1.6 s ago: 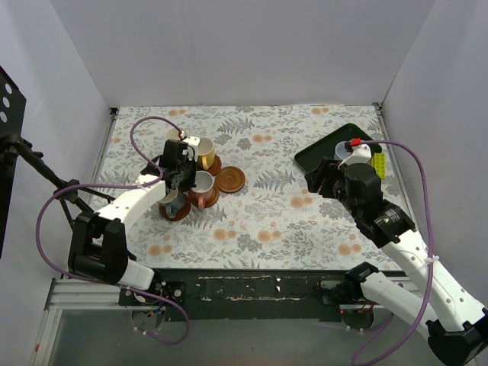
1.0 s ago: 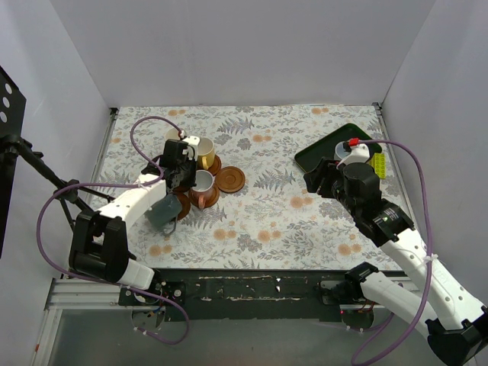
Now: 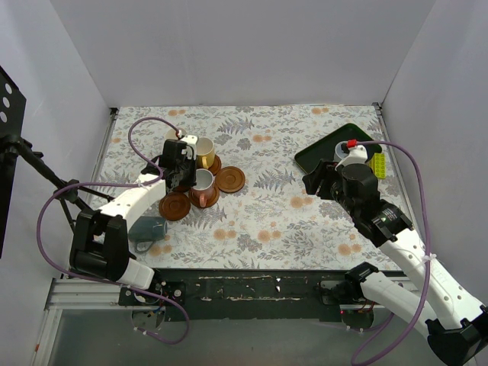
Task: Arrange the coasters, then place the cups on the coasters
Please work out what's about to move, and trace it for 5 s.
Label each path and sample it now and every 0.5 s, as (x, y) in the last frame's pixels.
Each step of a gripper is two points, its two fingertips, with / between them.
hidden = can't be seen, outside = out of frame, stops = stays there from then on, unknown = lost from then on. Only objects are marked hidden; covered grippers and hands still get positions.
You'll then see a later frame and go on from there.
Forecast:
grey-green mug: (147, 231) (147, 231) (147, 231) (147, 231) (147, 231) (148, 231) (149, 230) (149, 228) (148, 225) (146, 221) (148, 218)
black tripod music stand: (42, 169) (42, 169) (42, 169) (42, 169) (42, 169) (41, 166) (30, 182) (33, 183) (34, 181) (35, 178) (36, 173)
robot's left gripper: (194, 178)/(197, 178) (191, 176)/(200, 177) (180, 167)/(204, 169) (155, 198)/(177, 181) (141, 228)/(152, 202) (138, 241)/(147, 215) (143, 241)/(150, 216) (143, 236)/(149, 214) (141, 238)/(149, 216) (134, 229)/(146, 208) (136, 222)/(152, 203)
robot's right gripper: (304, 176)/(322, 178) (304, 176)/(321, 178) (304, 176)/(321, 178) (284, 185)/(300, 180) (281, 184)/(296, 178) (280, 184)/(294, 178) (279, 188)/(293, 181) stops

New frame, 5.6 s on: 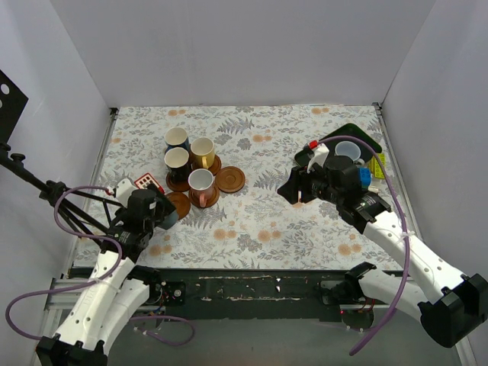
grey-green mug: (162, 212) (171, 200) (194, 189) (250, 181) (264, 177) (270, 180) (276, 185) (281, 190) (281, 208) (272, 220) (267, 227)
robot's left gripper: (150, 215)/(168, 200) (157, 204)/(177, 195) (178, 182)/(198, 184) (247, 178)/(266, 193) (257, 172)/(279, 187) (260, 177)/(282, 191) (260, 184)/(282, 198) (263, 195)/(285, 214) (258, 198)/(277, 209) (264, 204)/(275, 211) (265, 213)/(266, 214)
robot's right gripper: (278, 189)/(291, 184) (278, 186)/(291, 181) (272, 177)/(285, 175) (266, 158)/(280, 159) (275, 169)/(287, 171) (278, 176)/(285, 177) (280, 184)/(281, 184) (293, 180)/(294, 180) (284, 194)/(285, 193) (273, 205)/(274, 203) (269, 208)/(269, 207)

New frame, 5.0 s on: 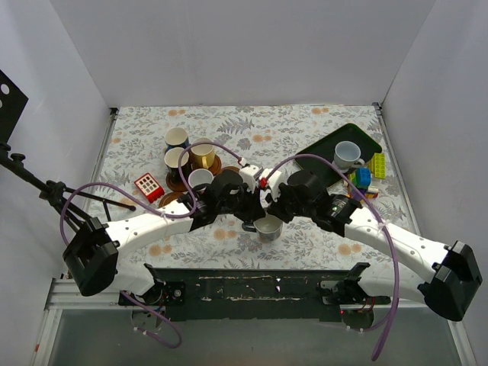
grey-green mug: (267, 227) (256, 201) (226, 162) (160, 163) (163, 192) (164, 193) (166, 194) (169, 196) stops
robot's left gripper: (265, 213)/(266, 214) (252, 204)/(253, 204) (210, 150)/(211, 149) (147, 159)/(148, 158) (151, 190)/(152, 190) (151, 191)/(152, 190) (156, 194)/(157, 193) stops
robot's right gripper: (269, 208)/(269, 207) (278, 193)/(291, 183) (299, 185)/(316, 181) (308, 187)/(324, 185) (308, 187)/(325, 185) (307, 188)/(324, 186) stops

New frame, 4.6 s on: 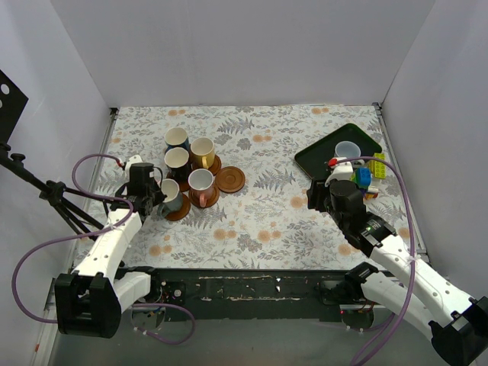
light blue mug: (348, 156) (348, 156) (348, 156) (348, 156) (348, 156) hidden (348, 156) (348, 157) (343, 156) (330, 154) (317, 151)
robot's left gripper: (158, 195)/(159, 194) (159, 194)/(160, 194) (158, 196)/(160, 195) (157, 196)/(161, 195) (152, 191)/(167, 184) (147, 169)/(174, 162) (167, 143)/(192, 139) (166, 145)/(191, 142) (161, 148)/(185, 144) stops
robot's right gripper: (308, 190)/(324, 189) (308, 190)/(324, 189) (308, 191)/(324, 189) (308, 192)/(324, 190) (309, 192)/(325, 191) (323, 163)/(343, 161) (325, 154)/(339, 150) (331, 159)/(342, 153) (336, 151)/(336, 151) (318, 142)/(319, 142) (307, 145)/(308, 145)

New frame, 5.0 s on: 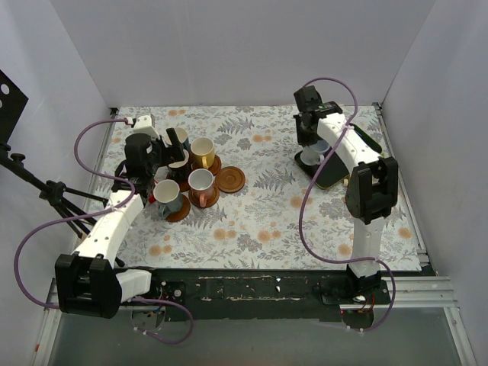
light blue mug: (316, 151) (270, 162) (246, 167) (240, 168) (238, 169) (237, 169) (234, 169) (231, 169) stops
robot's right gripper: (305, 144)/(305, 144) (253, 153)/(253, 153) (236, 163)/(236, 163) (230, 163)/(231, 163) (229, 163)/(229, 163) (228, 162)/(229, 162) (225, 163)/(228, 163) (219, 164)/(228, 163) (214, 164)/(226, 164) (230, 151)/(237, 151) (248, 175)/(253, 175)

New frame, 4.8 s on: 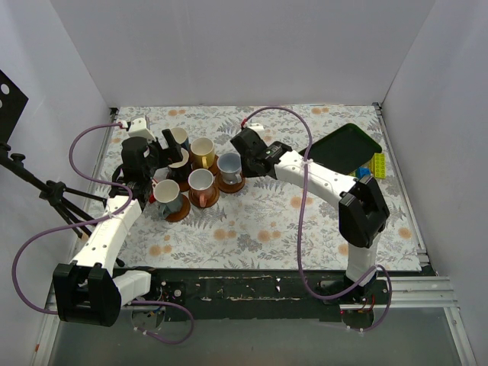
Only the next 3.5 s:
robot's left gripper: (155, 150)/(180, 144) (155, 150)/(180, 144) (155, 150)/(180, 144) (155, 150)/(179, 144) (155, 150)/(179, 144) (155, 150)/(179, 144) (152, 150)/(176, 142) (143, 138)/(169, 132)
robot's right gripper: (247, 171)/(252, 171) (245, 174)/(248, 173) (241, 177)/(244, 176) (239, 179)/(242, 178) (237, 180)/(239, 180) (238, 182)/(241, 182) (284, 181)/(290, 181) (320, 153)/(339, 153)

